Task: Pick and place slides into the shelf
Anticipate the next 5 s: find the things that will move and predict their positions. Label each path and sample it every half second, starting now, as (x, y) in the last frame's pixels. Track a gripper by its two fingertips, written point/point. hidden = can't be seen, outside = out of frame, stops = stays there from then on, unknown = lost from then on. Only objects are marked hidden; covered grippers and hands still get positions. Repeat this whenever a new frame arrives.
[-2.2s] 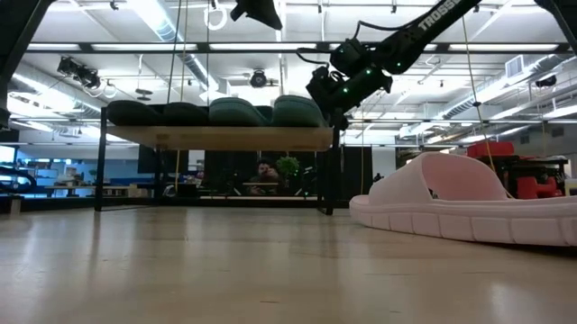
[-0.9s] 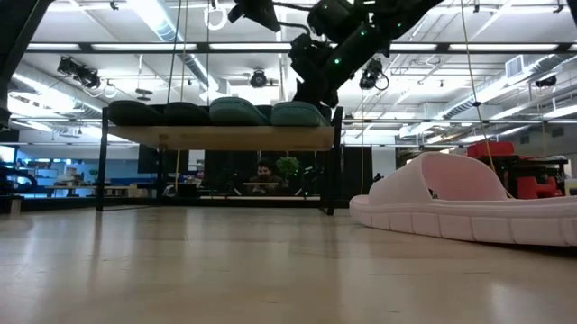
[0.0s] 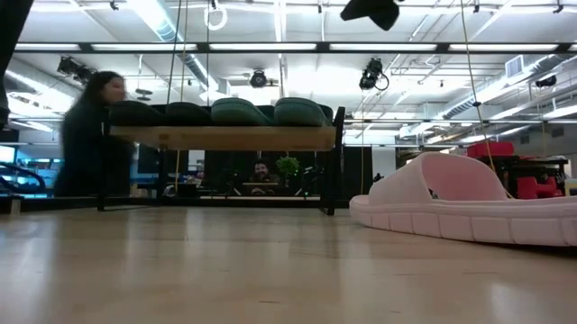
pink slide sandal: hidden hidden hidden hidden hidden hidden hidden (63, 193) (79, 194) (106, 196) (103, 193)
robot's left gripper: (250, 5)/(251, 4) outside outside outside outside outside outside (99, 136)/(99, 137) (127, 170)/(127, 172) (130, 172)/(130, 174) (143, 136)/(143, 153)
robot's right gripper: (340, 18)/(340, 19) (370, 31)/(367, 34) (392, 70)/(374, 74) (370, 62)/(355, 67) (366, 65)/(352, 68) (365, 64)/(351, 68) (361, 61)/(347, 65) (356, 57)/(343, 61) (356, 57)/(343, 61) (350, 53)/(338, 57) (349, 52)/(337, 57)

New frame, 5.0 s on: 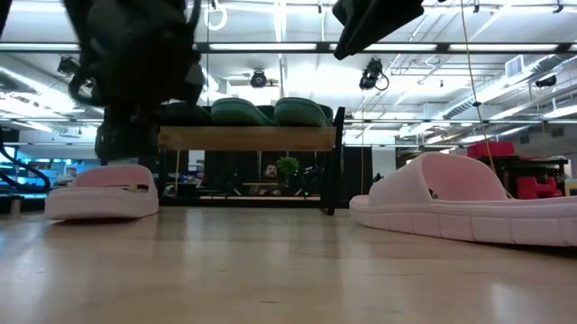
pink slide sandal: (103, 193) (103, 193) (103, 193) (103, 193) (108, 193) (131, 193) (133, 193) (133, 193) (133, 193) (137, 192) (146, 188)
robot's left gripper: (143, 136)/(143, 153) (99, 160)/(99, 171) (37, 174)/(37, 174) (26, 228)/(26, 228) (20, 212)/(20, 212) (95, 194)/(95, 194) (91, 176)/(91, 176) (106, 86)/(106, 86) (98, 76)/(99, 76) (93, 74)/(94, 74) (88, 72)/(90, 71)
robot's right gripper: (349, 52)/(337, 57) (350, 52)/(338, 58) (350, 52)/(338, 58) (350, 52)/(338, 58) (347, 51)/(336, 56) (342, 46)/(332, 52) (337, 32)/(323, 42) (238, 105)/(235, 101) (171, 168)/(170, 158) (152, 206)/(153, 195) (149, 208)/(149, 201)

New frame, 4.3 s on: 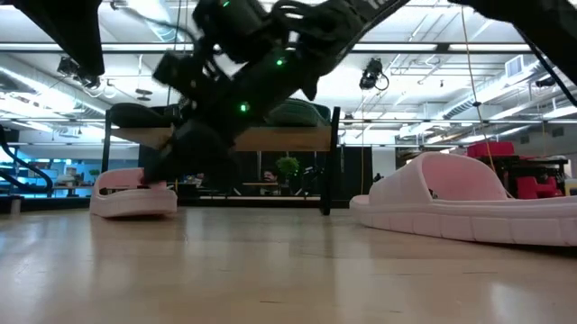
pink slide sandal: (133, 193) (142, 190) (151, 186) (160, 183) (170, 192) stops
robot's left gripper: (98, 76)/(99, 76) (88, 72)/(89, 71) (89, 72)/(90, 71) (90, 71)/(91, 71) (90, 71)/(92, 71) (93, 70)/(94, 70) (103, 85)/(104, 86) (140, 199)/(140, 199) (184, 195)/(184, 195) (163, 212)/(163, 212) (171, 211)/(171, 211)
robot's right gripper: (141, 178)/(144, 167) (150, 203)/(151, 191) (137, 199)/(138, 196) (141, 167)/(142, 166) (154, 165)/(159, 162) (133, 160)/(144, 158) (206, 125)/(206, 125) outside outside outside (455, 96)/(455, 96)

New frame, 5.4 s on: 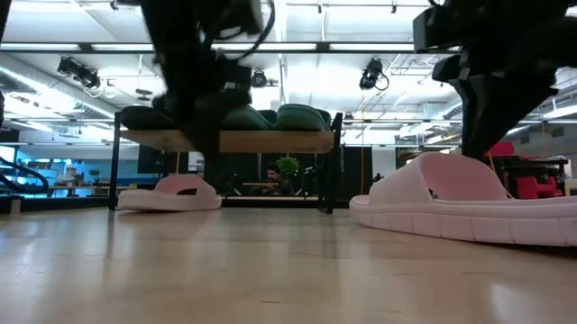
pink slide sandal: (462, 205) (462, 205) (408, 139) (353, 72) (277, 117) (222, 169) (218, 183) (226, 190) (231, 194) stops
robot's left gripper: (213, 168)/(213, 168) (249, 110)/(250, 110) (244, 95)/(245, 95) outside outside outside outside outside outside outside outside
robot's right gripper: (470, 156)/(466, 154) (466, 150)/(448, 143) (436, 183)/(426, 175) (312, 98)/(312, 98) (262, 108)/(262, 108) (216, 168)/(217, 167) (231, 168)/(231, 168) (238, 177)/(241, 175) (224, 168)/(234, 162) (219, 134)/(221, 133) (234, 163)/(235, 163)

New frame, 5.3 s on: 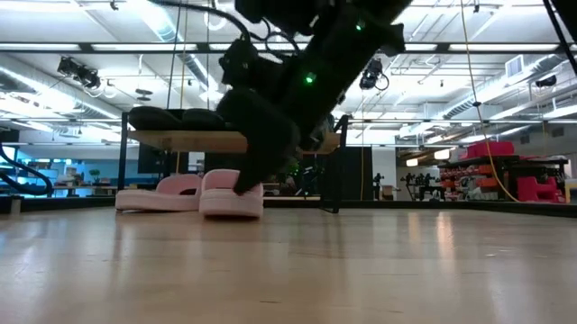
robot's right gripper: (238, 188)/(239, 188) (233, 191)/(233, 191) (225, 186)/(225, 186) (227, 184)/(228, 184) (226, 187)/(226, 187) (220, 204)/(220, 204) (210, 206)/(210, 206) (247, 36)/(247, 38) outside outside outside

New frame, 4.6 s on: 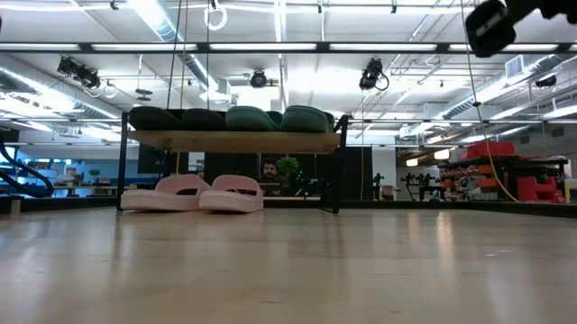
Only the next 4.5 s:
robot's left gripper: outside outside outside outside outside (132, 10)/(129, 6) (132, 31)/(128, 27) (134, 39)/(130, 35) (135, 45)/(132, 41) (130, 89)/(128, 86)
robot's right gripper: outside outside outside (502, 7)/(500, 9) (501, 24)/(498, 26) (493, 46)/(491, 47) stops

